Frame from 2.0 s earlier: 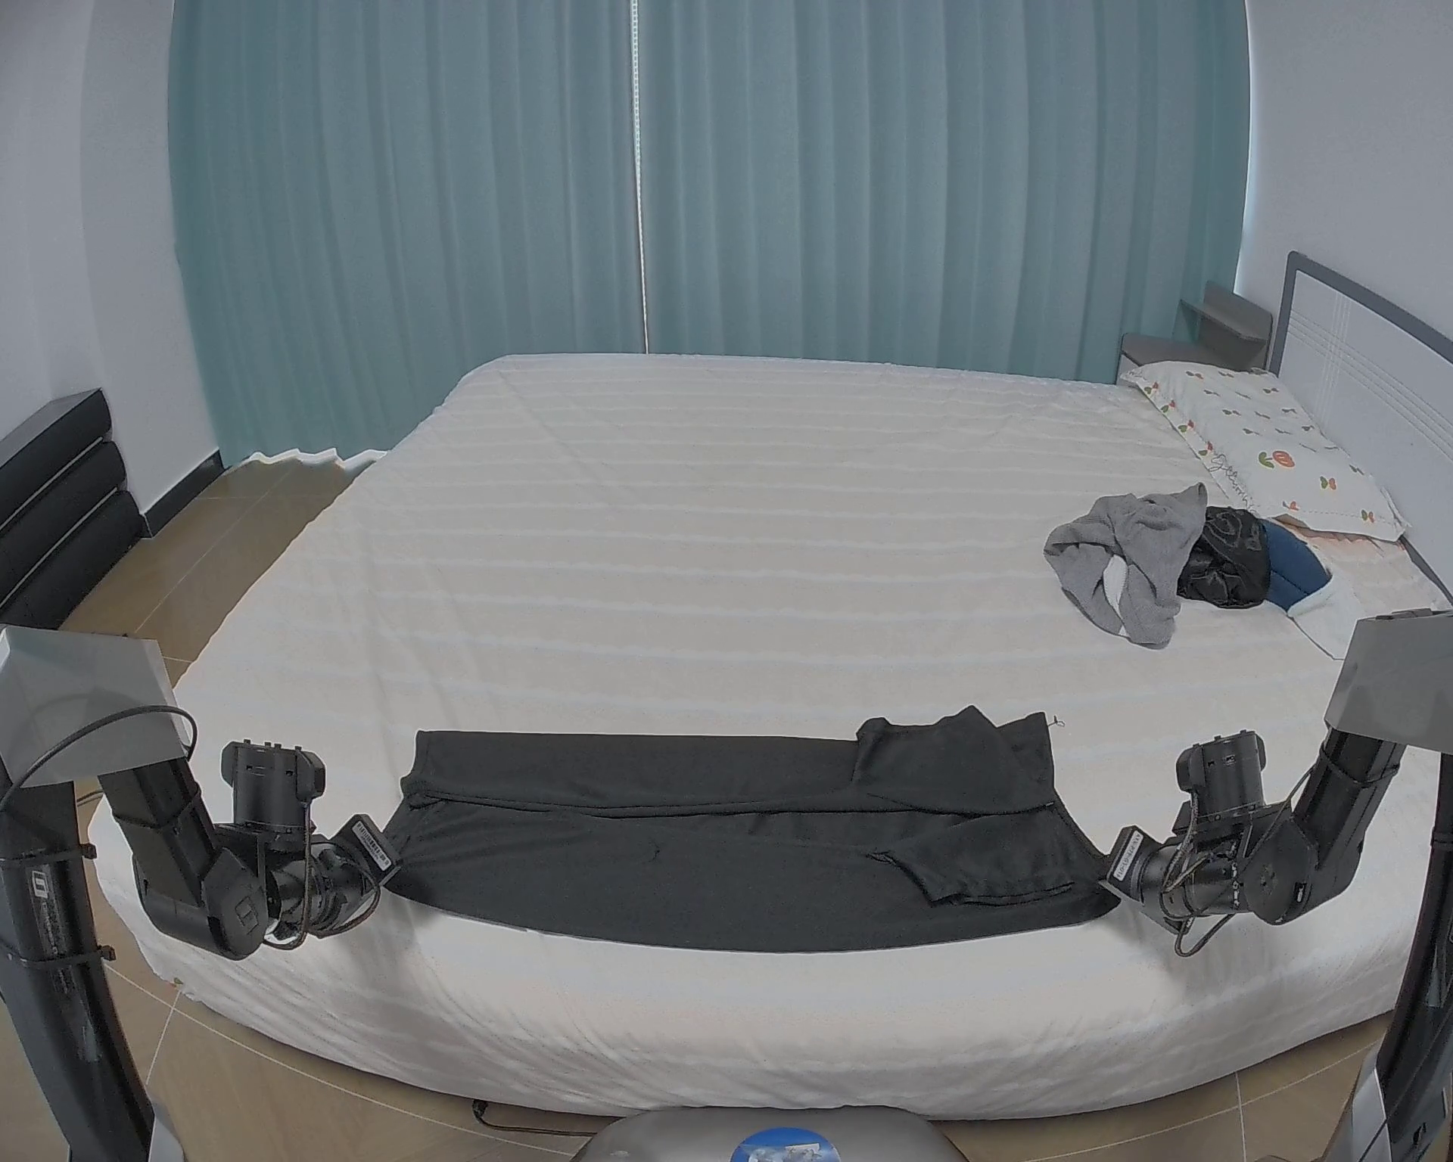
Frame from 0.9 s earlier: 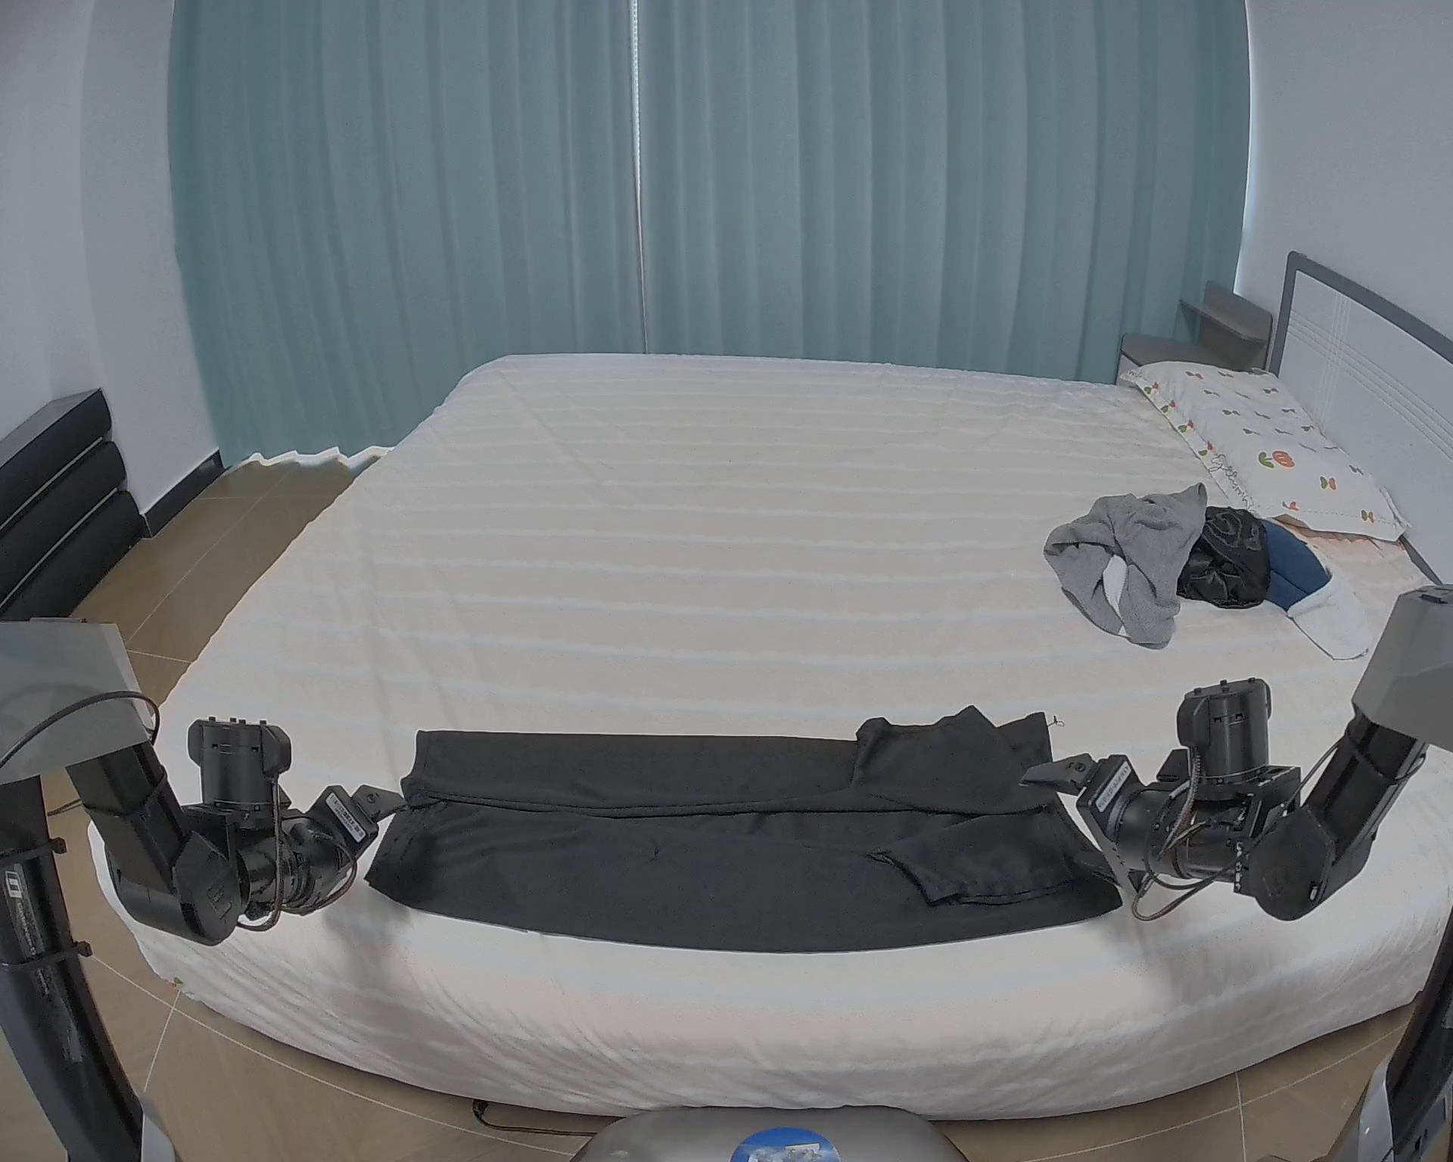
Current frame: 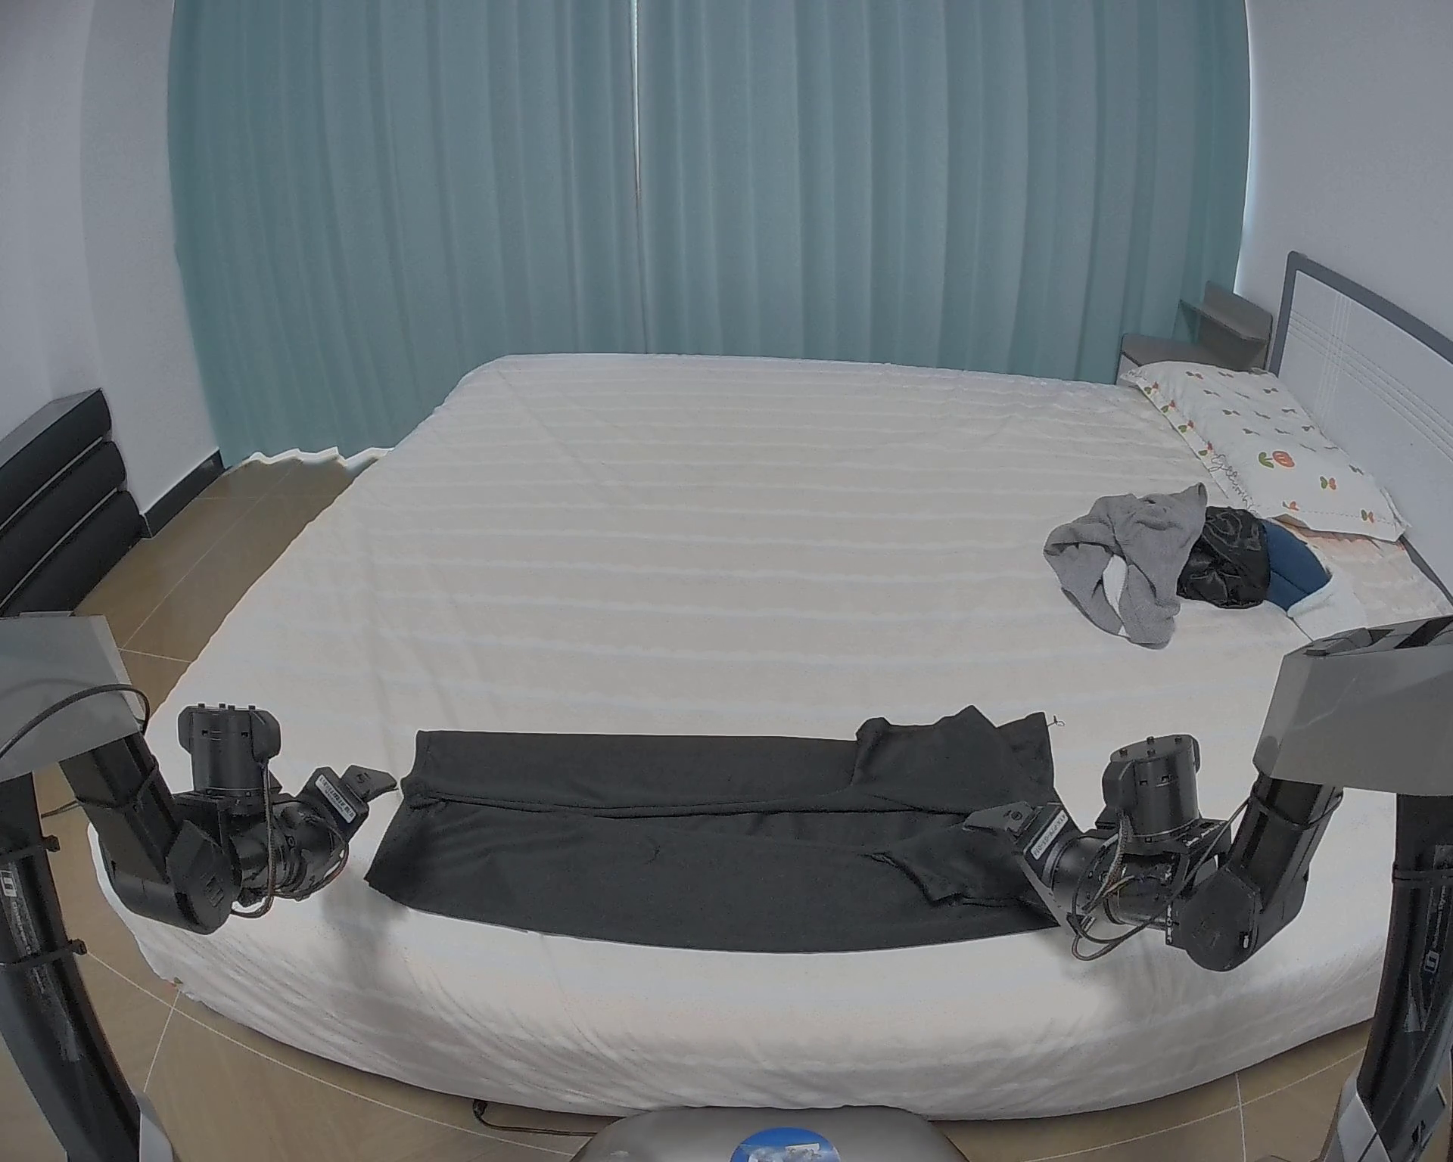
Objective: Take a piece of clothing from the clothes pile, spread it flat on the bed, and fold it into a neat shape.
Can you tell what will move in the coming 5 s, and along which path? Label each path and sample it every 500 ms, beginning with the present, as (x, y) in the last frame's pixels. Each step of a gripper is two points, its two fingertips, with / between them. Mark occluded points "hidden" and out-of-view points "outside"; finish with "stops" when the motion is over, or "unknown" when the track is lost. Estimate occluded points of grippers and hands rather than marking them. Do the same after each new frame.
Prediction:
black T-shirt: (745, 835) (745, 835) (745, 835) (745, 835) (745, 835) (745, 835) (746, 863) (747, 885) stops
robot's left gripper: (337, 855)/(390, 785) (337, 855)/(391, 785) (338, 855)/(391, 785) (337, 855)/(390, 785) (336, 854)/(390, 784) (336, 847)/(389, 776) (335, 845)/(389, 775) (334, 838)/(388, 767) (341, 820)/(394, 749) (343, 827)/(396, 757) (342, 832)/(395, 761)
robot's right gripper: (972, 815)/(1024, 887) (969, 824)/(1022, 894) (993, 852)/(1003, 865) (993, 854)/(996, 857) (995, 853)/(1004, 864) (989, 804)/(1043, 877) (1027, 752)/(1072, 830) (1019, 794)/(1076, 860) (1016, 806)/(1070, 873) (1020, 855)/(1030, 867) (1020, 870)/(1024, 874)

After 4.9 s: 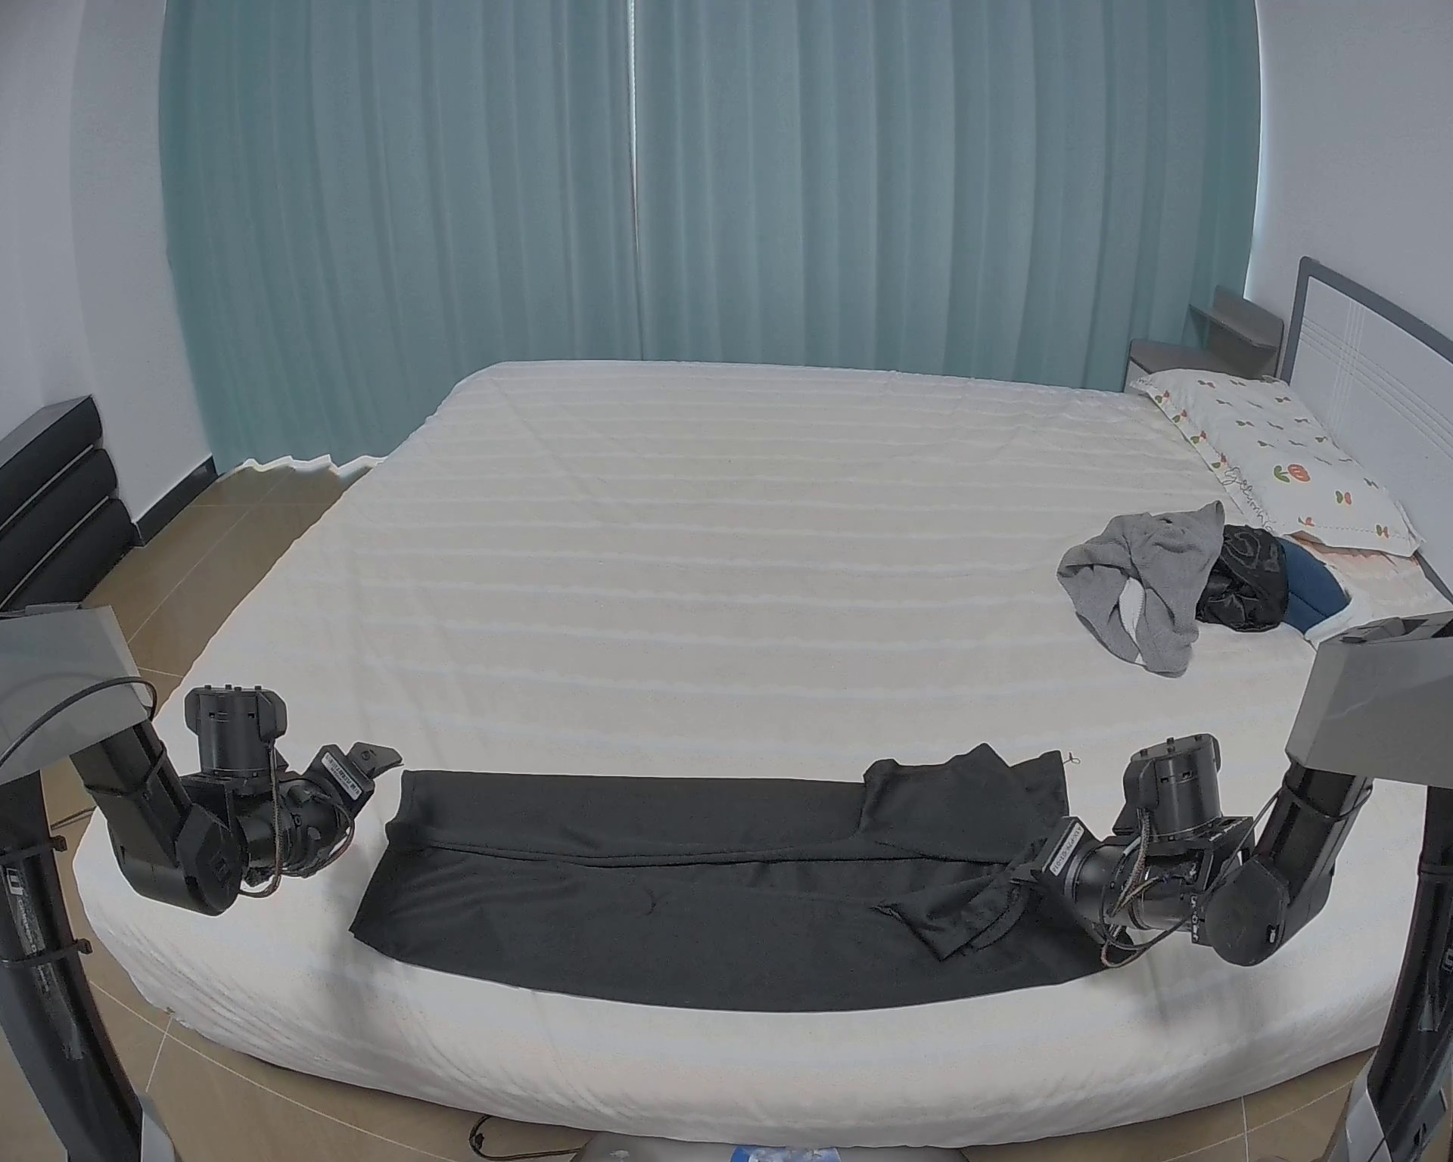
black T-shirt: (747, 885) (747, 885) (747, 885) (747, 885) (747, 885) (747, 885) (747, 885) (747, 885) (747, 882) (747, 871) (746, 851)
robot's left gripper: (343, 831)/(395, 761) (343, 837)/(396, 767) (345, 842)/(398, 773) (345, 837)/(397, 768) (345, 830)/(397, 760) (377, 798)/(440, 746) (383, 824)/(457, 791) (400, 839)/(468, 815) (430, 837)/(435, 835) (429, 831)/(435, 829) (433, 799)/(439, 796)
robot's right gripper: (1020, 864)/(1023, 868) (1029, 878)/(1032, 881) (1009, 888)/(1083, 933) (1029, 801)/(1090, 868) (990, 840)/(1052, 898) (1042, 779)/(1085, 851) (1054, 772)/(1092, 846) stops

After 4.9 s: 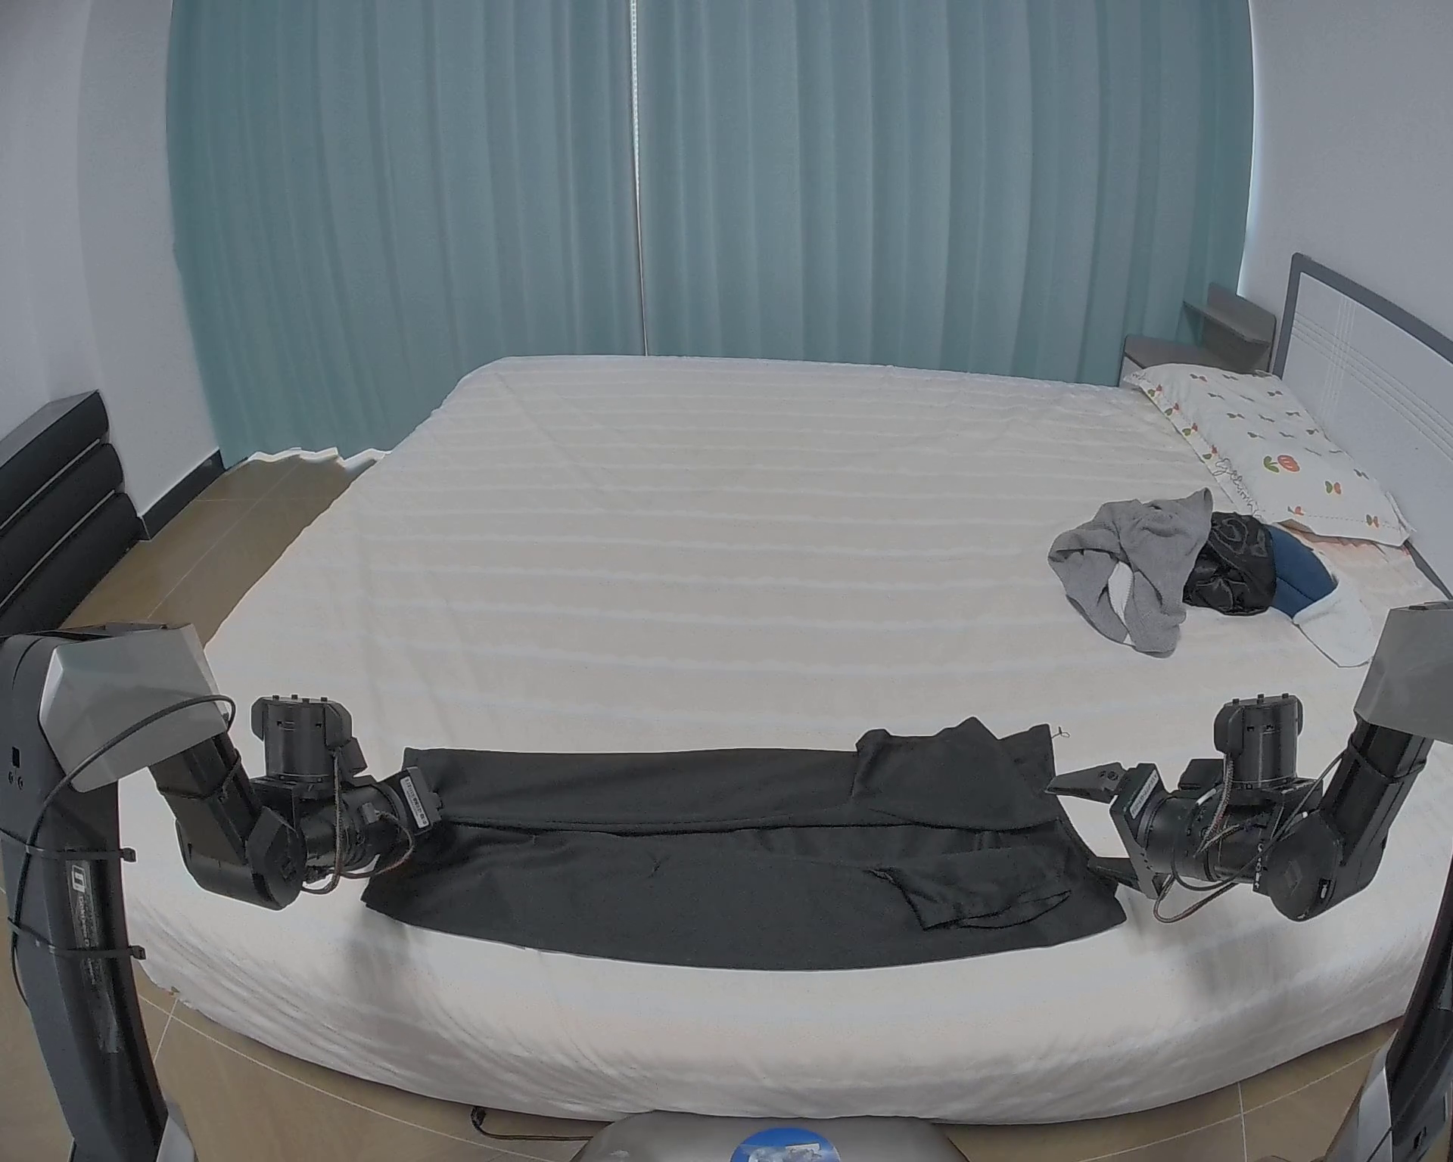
black T-shirt: (747, 851) (740, 851) (706, 856) (658, 856) (641, 864) (623, 872) (621, 861) (623, 845) (658, 836) (743, 837) (809, 843)
robot's left gripper: (431, 803)/(436, 800) (447, 784)/(452, 781) (474, 767)/(480, 763) (590, 711)/(598, 707) (700, 740)/(715, 734) (674, 772)/(775, 723) (556, 829)/(646, 770) (488, 850)/(562, 782) (453, 841)/(515, 766) (440, 837)/(498, 761) (451, 851)/(511, 777)
robot's right gripper: (1056, 777)/(1093, 851) (1056, 777)/(1093, 851) (1057, 777)/(1094, 851) (1054, 780)/(1092, 854) (1049, 782)/(1088, 856) (1043, 788)/(1083, 861) (1034, 795)/(1076, 867) (1019, 805)/(1063, 875) (1008, 793)/(1052, 862) (916, 798)/(975, 849) (859, 806)/(929, 841)

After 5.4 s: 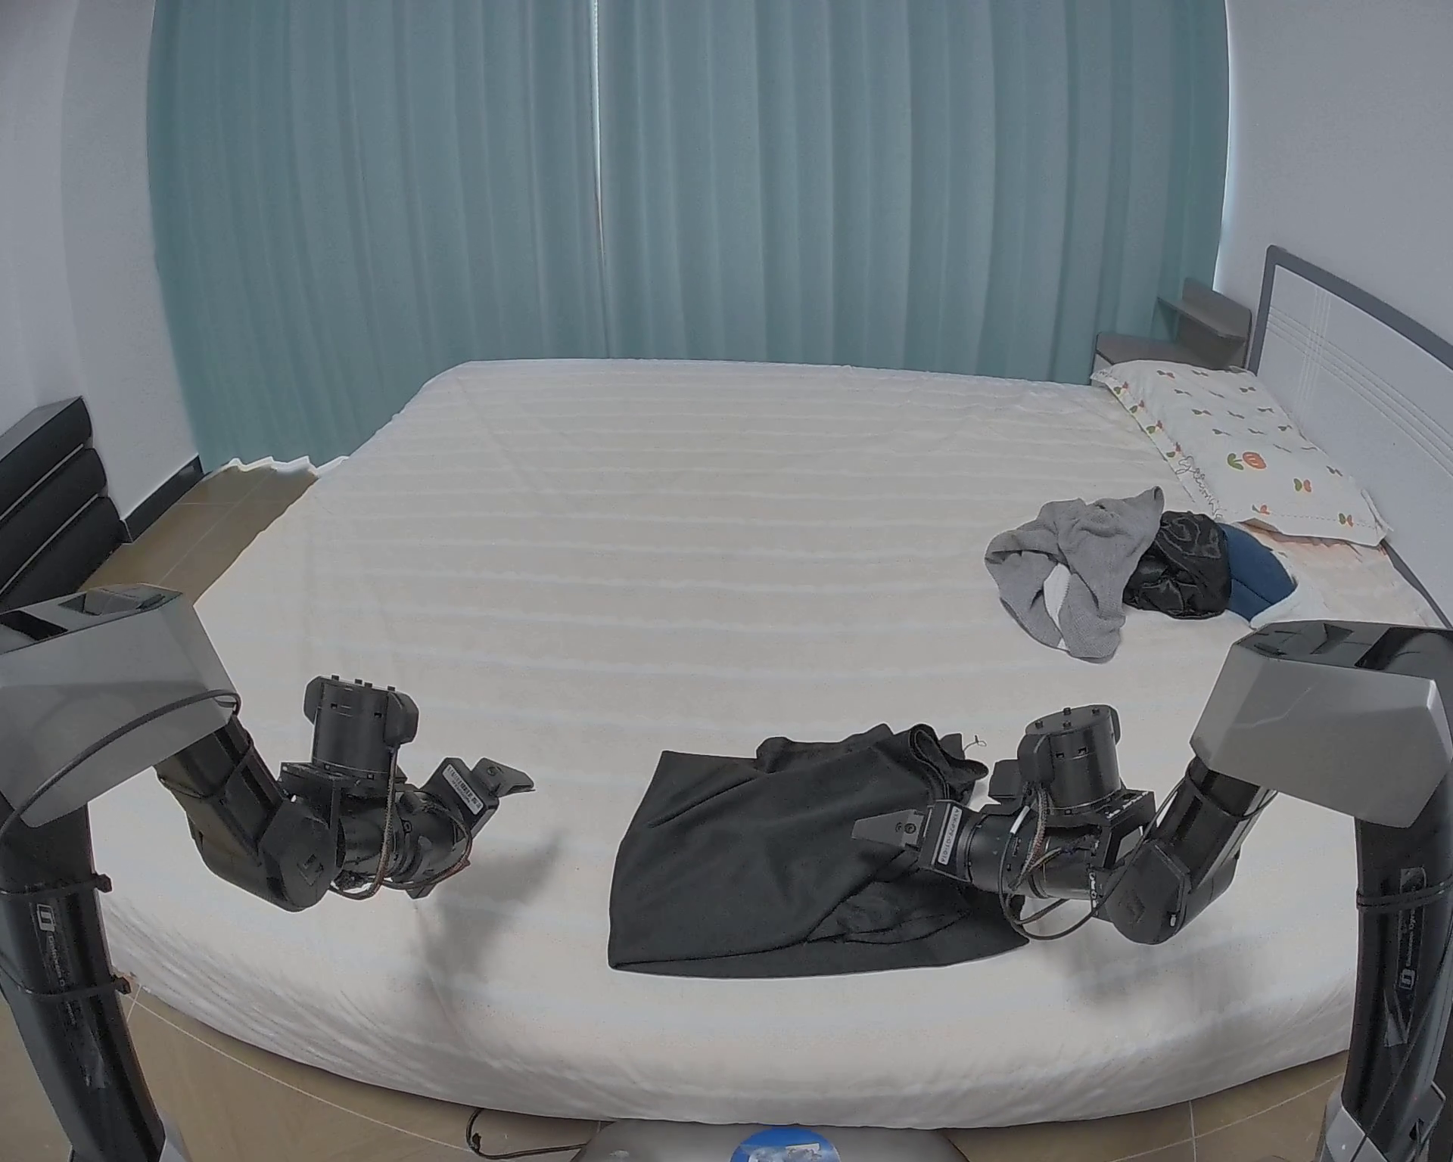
robot's left gripper: (463, 858)/(524, 785) (464, 861)/(526, 788) (464, 861)/(525, 788) (464, 862)/(526, 789) (469, 864)/(532, 791) (480, 868)/(545, 796) (494, 868)/(562, 797) (558, 874)/(638, 806) (639, 873)/(737, 822) (627, 888)/(719, 833) (612, 890)/(699, 830)
robot's right gripper: (859, 817)/(932, 847) (860, 836)/(936, 863) (909, 852)/(914, 853) (918, 831)/(922, 832) (929, 794)/(933, 796) (925, 769)/(929, 771) (838, 763)/(843, 764) (826, 759)/(831, 760) (831, 736)/(864, 747) (836, 711)/(910, 756) (877, 739)/(945, 779)

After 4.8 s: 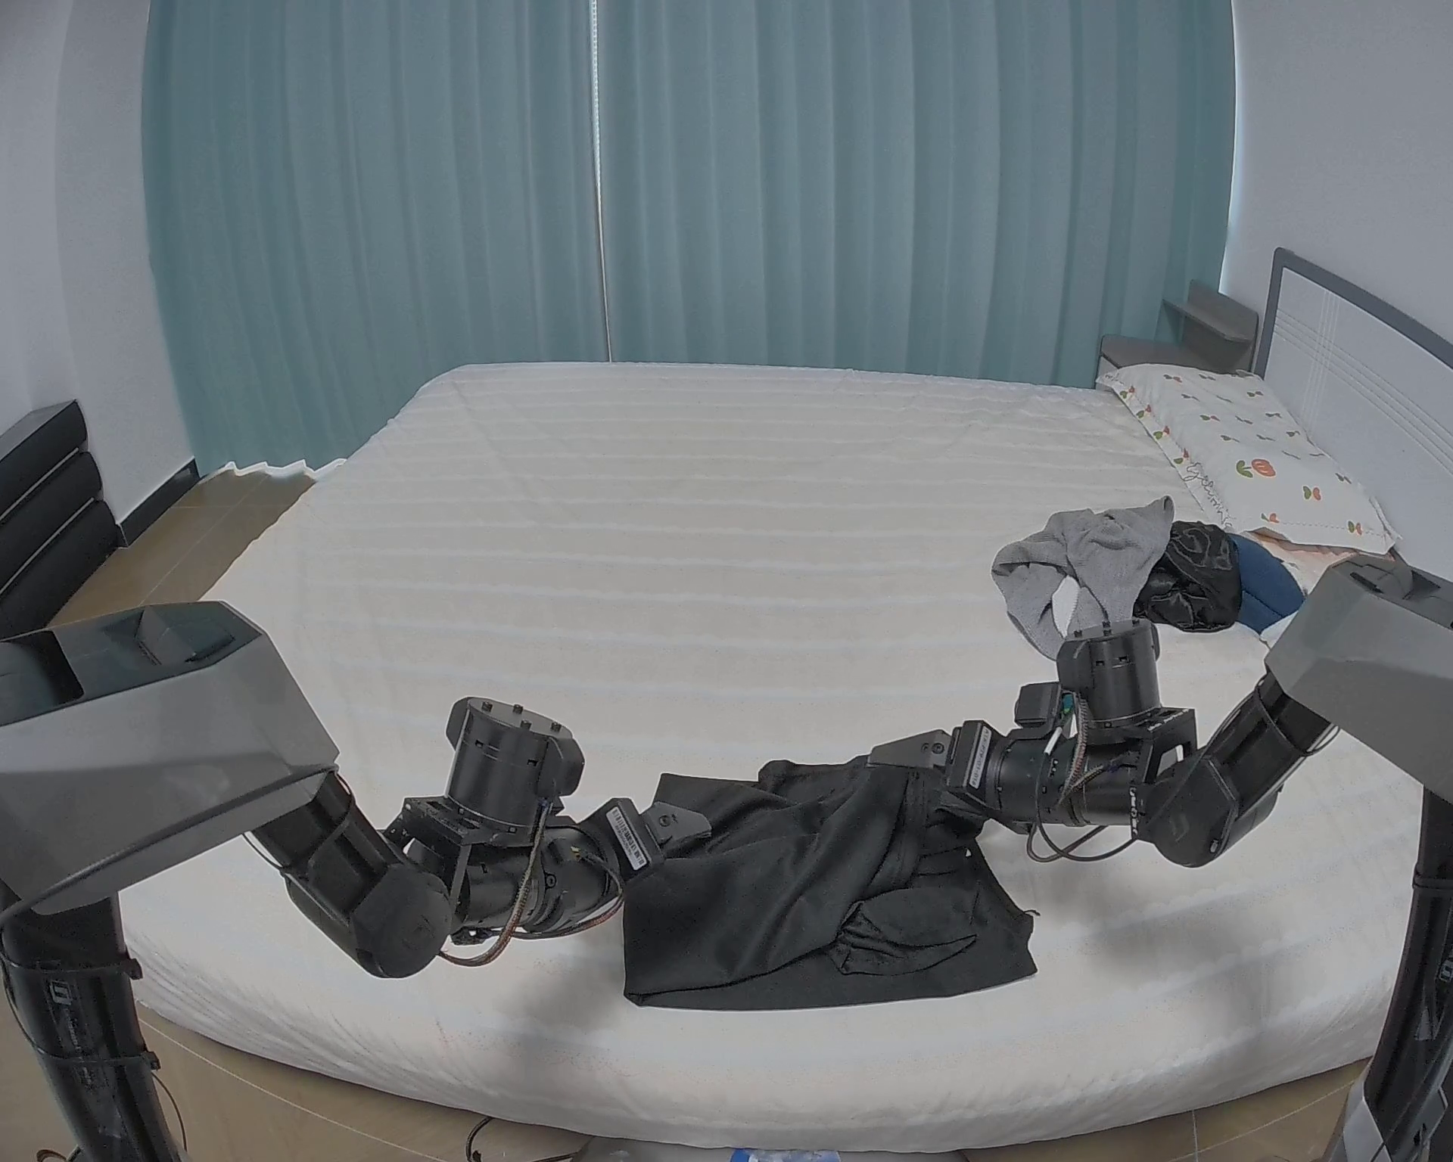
robot's left gripper: (613, 886)/(701, 827) (609, 895)/(696, 835) (602, 895)/(687, 835) (592, 887)/(675, 826) (586, 884)/(669, 821) stops
robot's right gripper: (879, 747)/(948, 788) (883, 805)/(954, 825) (870, 842)/(936, 855) (899, 858)/(903, 859) (933, 832)/(937, 833) (994, 833)/(997, 835) (1046, 876)/(1049, 876) (1006, 908)/(1074, 909) (921, 767)/(992, 797) (869, 770)/(942, 797) (911, 785)/(915, 787)

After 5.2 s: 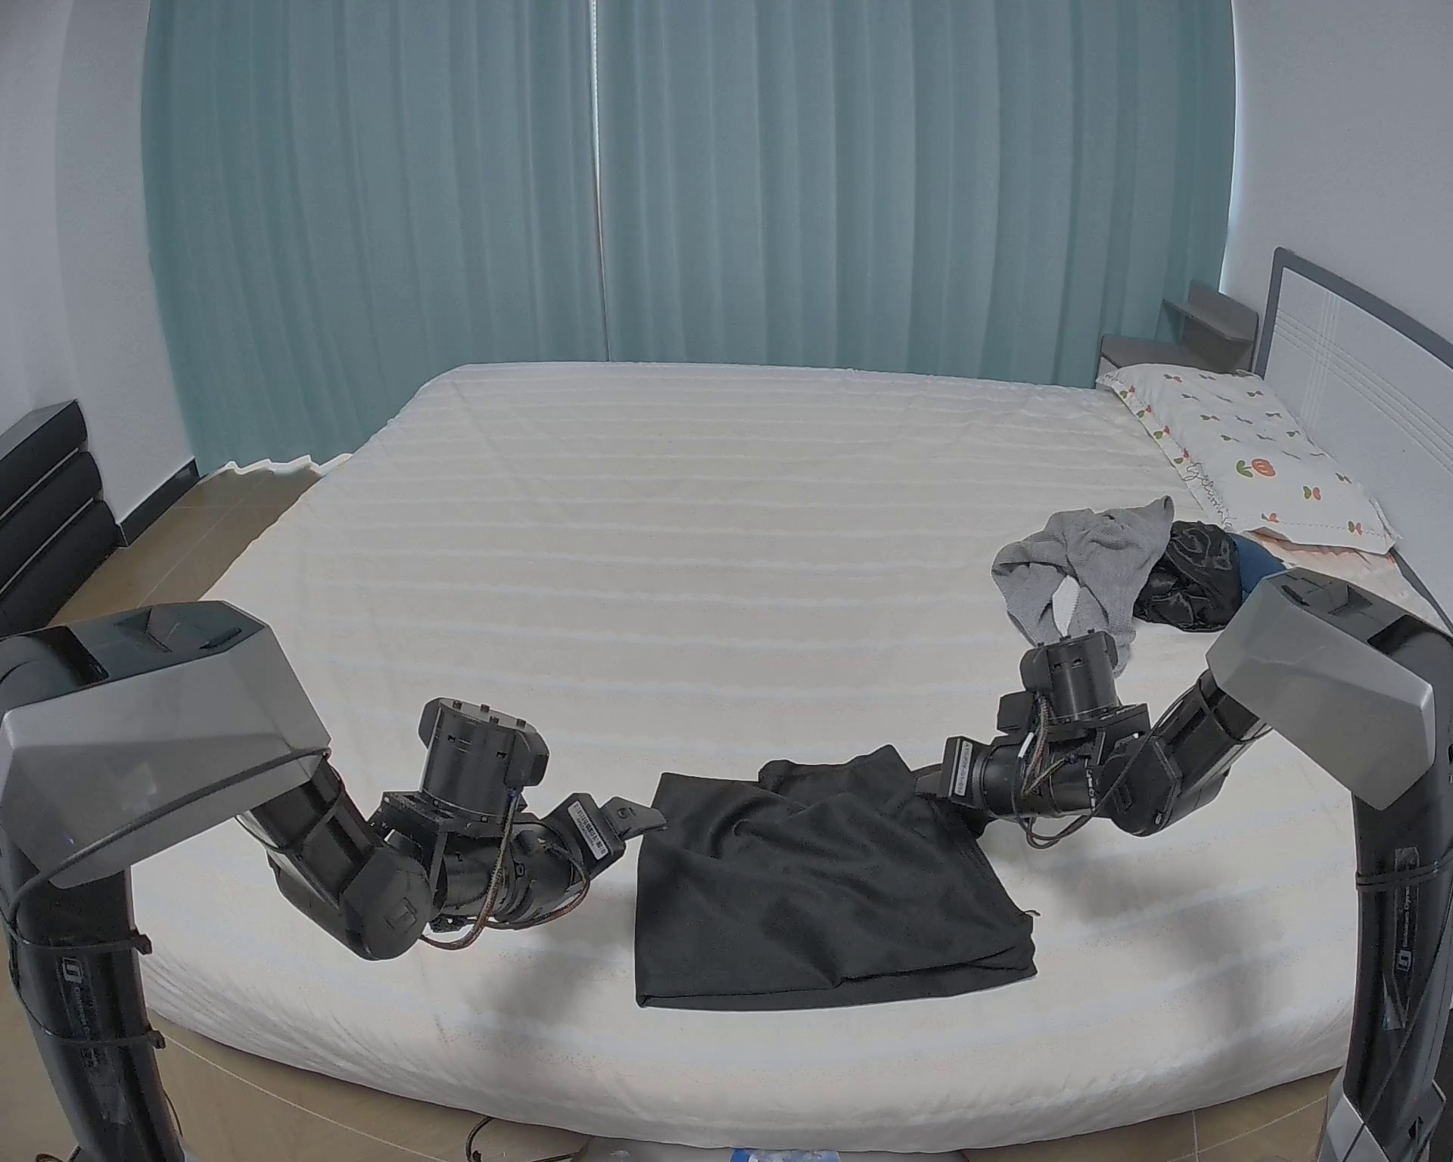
robot's left gripper: (577, 885)/(657, 823) (579, 875)/(659, 812) (595, 823)/(672, 759) (618, 810)/(693, 761) (642, 773)/(646, 770) (640, 771)/(647, 764) (640, 799)/(712, 745) (675, 779)/(679, 776) (641, 752)/(645, 748) (637, 777)/(662, 756) (598, 797)/(665, 726)
robot's right gripper: (927, 769)/(931, 771) (983, 727)/(987, 729) (989, 744)/(993, 746) (988, 744)/(991, 746) (990, 741)/(994, 744) (997, 742)/(1000, 744) (989, 743)/(993, 745) (995, 746)/(999, 748) (1001, 744)/(1005, 747) (972, 738)/(1008, 761) (966, 806)/(1033, 847)

